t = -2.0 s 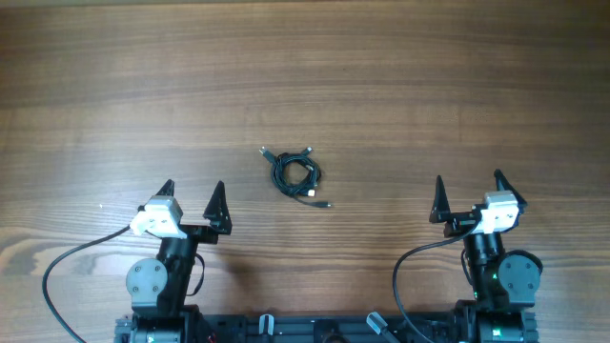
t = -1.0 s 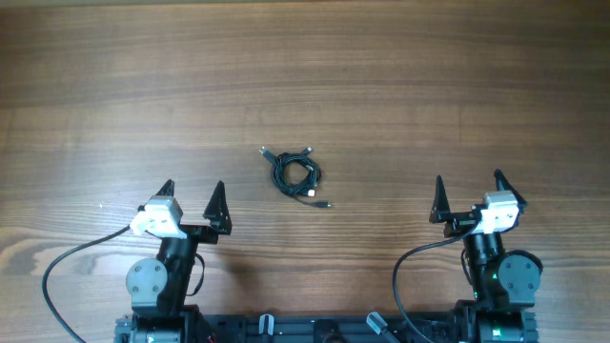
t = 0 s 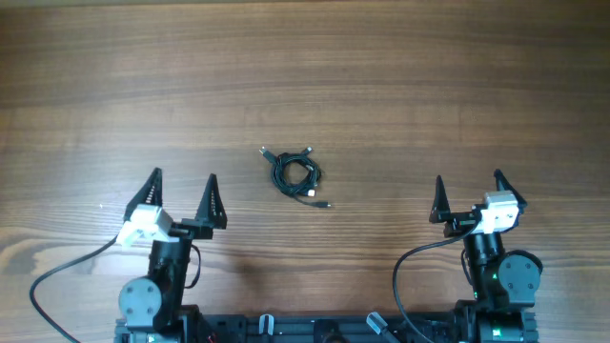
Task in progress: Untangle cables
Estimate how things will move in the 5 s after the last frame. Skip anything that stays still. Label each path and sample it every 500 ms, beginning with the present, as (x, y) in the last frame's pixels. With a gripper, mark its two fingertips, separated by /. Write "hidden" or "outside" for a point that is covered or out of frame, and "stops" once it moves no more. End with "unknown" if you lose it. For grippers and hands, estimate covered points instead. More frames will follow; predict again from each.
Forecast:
tangled black cable bundle: (295, 175) (295, 175) (295, 175) (295, 175) (295, 175) (298, 176) (296, 176) (280, 167) (288, 161) (293, 161) (300, 169)
robot's left gripper: (158, 168)/(209, 173) (168, 160)/(216, 167) (240, 135)/(278, 135) (266, 159)/(300, 158) (258, 179)/(278, 174) (262, 176)/(278, 172) (278, 177)/(279, 177) (252, 158)/(252, 158) (271, 156)/(271, 156) (275, 152)/(275, 152) (285, 159)/(285, 159)
robot's right gripper: (439, 177)/(493, 172) (439, 177)/(493, 172) (439, 177)/(493, 172) (439, 177)/(493, 172) (439, 177)/(493, 171) (439, 177)/(493, 171) (439, 177)/(493, 171) (439, 177)/(494, 171) (426, 180)/(446, 181) (399, 183)/(420, 180) (340, 191)/(347, 184)

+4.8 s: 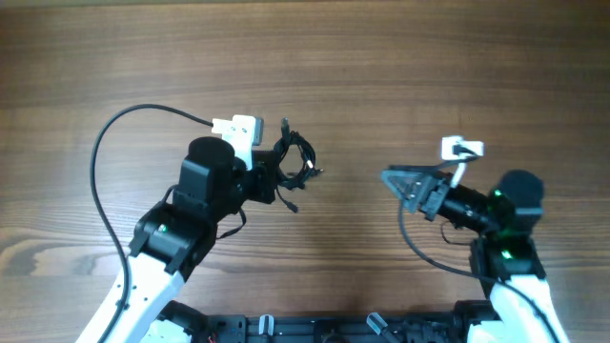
tangled black cable bundle: (295, 161) (308, 181) (321, 202) (333, 184) (335, 174) (300, 161) (304, 175) (310, 185) (312, 183) (310, 180) (302, 180)
robot's left gripper: (278, 154)/(278, 154) (302, 178)/(302, 178) (317, 191)/(317, 191) (290, 170)/(320, 180) (311, 171)/(326, 165) (287, 159)/(288, 159) (286, 169)/(286, 169) (295, 180)/(296, 180) (295, 179)/(296, 179) (310, 184)/(310, 184) (272, 175)/(273, 175)
robot's right gripper: (379, 175)/(384, 170) (332, 180)/(346, 165) (333, 196)/(334, 191) (340, 172)/(341, 171) (343, 162)/(344, 162) (344, 166)/(358, 154) (330, 166)/(333, 160) (328, 159)/(334, 154) (326, 166)/(326, 166) (321, 174)/(322, 174) (305, 181)/(328, 164)

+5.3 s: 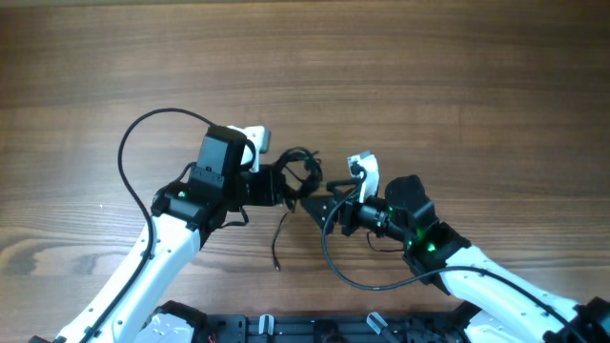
tangled black cable bundle: (297, 178) (295, 181) (293, 184) (291, 187) (294, 190) (295, 191) (295, 191) (296, 190) (305, 185) (322, 183) (325, 181)
robot's left gripper: (281, 178)/(281, 178) (284, 184)/(284, 184) (274, 181)/(274, 181) (273, 188)/(273, 188) (277, 189)/(277, 189) (278, 190)/(279, 190) (279, 190)/(280, 190) (281, 191)/(282, 191) (290, 175)/(290, 175) (320, 189)/(321, 189) (302, 175)/(302, 175)
robot's right gripper: (302, 200)/(327, 186) (308, 197)/(311, 194) (305, 206)/(313, 200) (306, 191)/(319, 179) (309, 202)/(320, 194) (312, 204)/(320, 197) (312, 207)/(319, 201) (315, 199)/(315, 199) (315, 185)/(315, 185) (318, 178)/(318, 178) (310, 174)/(335, 168)

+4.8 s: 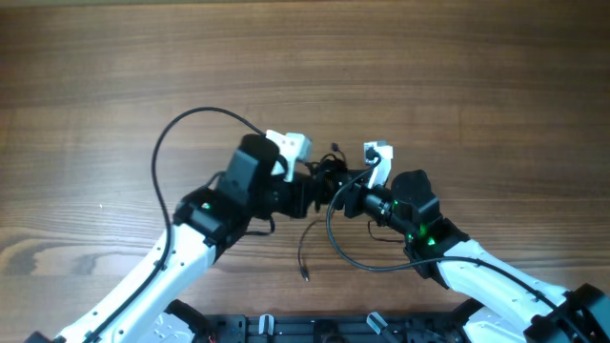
tangled black cable bundle: (328, 183) (320, 178) (311, 173) (300, 158) (290, 154) (295, 158) (326, 174) (335, 176) (321, 164) (307, 160) (309, 165)
robot's left gripper: (321, 186)/(321, 186) (265, 158)/(266, 158) (293, 175)/(293, 175) (286, 143)/(286, 143) (285, 143)/(285, 143) (268, 154)/(268, 154) (313, 181)/(313, 181) (338, 194)/(339, 193) (303, 172)/(303, 172) (292, 170)/(292, 170) (293, 177)/(293, 177)
robot's right gripper: (317, 175)/(331, 171) (322, 164)/(346, 155) (329, 163)/(358, 149) (324, 187)/(343, 177) (314, 172)/(315, 172) (317, 163)/(317, 163) (333, 133)/(333, 133) (346, 99)/(346, 99) (336, 106)/(336, 106) (336, 113)/(337, 113) (336, 118)/(336, 118)

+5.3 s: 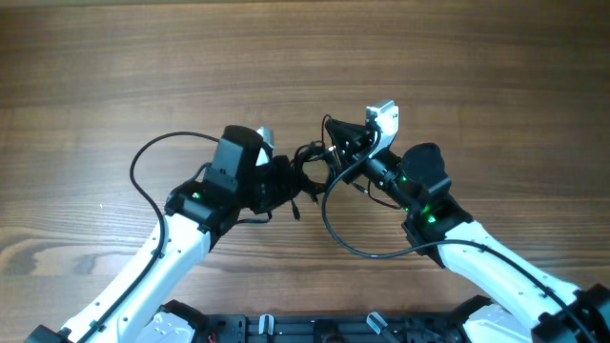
tangled black cable bundle: (315, 169) (335, 173) (336, 175) (325, 174) (312, 166) (304, 159) (308, 162) (303, 156) (303, 157) (311, 167) (320, 175)
robot's left gripper: (306, 180)/(306, 180) (329, 185)/(329, 184) (325, 184)/(325, 184) (316, 181)/(316, 181) (297, 168)/(298, 168) (292, 165)/(292, 165) (301, 167)/(301, 167) (290, 159)/(290, 158) (287, 157)/(287, 157) (281, 163)/(281, 162) (311, 185)/(311, 185)
robot's right gripper: (328, 122)/(328, 122) (331, 114)/(334, 113) (336, 121)/(340, 119) (323, 138)/(364, 124) (332, 145)/(373, 133) (375, 158)/(421, 153) (360, 166)/(394, 171) (335, 181)/(368, 180) (309, 196)/(313, 194) (323, 163)/(324, 163) (339, 131)/(339, 131)

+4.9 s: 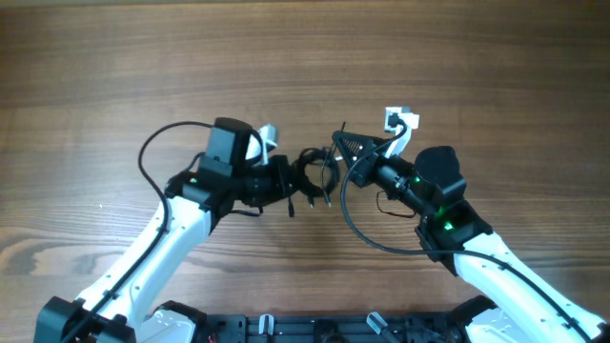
tangled black cable bundle: (317, 174) (331, 178) (331, 176) (320, 167) (307, 155) (301, 150) (298, 135) (279, 130) (261, 125) (284, 136) (307, 139)
robot's left gripper: (306, 181)/(306, 181) (318, 189)/(318, 188) (323, 186)/(323, 186) (315, 163)/(315, 163) (298, 148)/(298, 148) (293, 144)/(293, 144) (296, 128)/(296, 127) (264, 119)/(264, 119) (243, 120)/(243, 120) (276, 131)/(276, 131) (296, 132)/(296, 132)
robot's right gripper: (336, 134)/(336, 134) (352, 121)/(353, 121) (351, 126)/(351, 126) (324, 156)/(327, 154) (318, 166)/(353, 154) (296, 172)/(315, 171) (291, 182)/(292, 182) (319, 183)/(324, 185) (311, 169)/(335, 177) (311, 156)/(333, 162) (294, 159)/(310, 161)

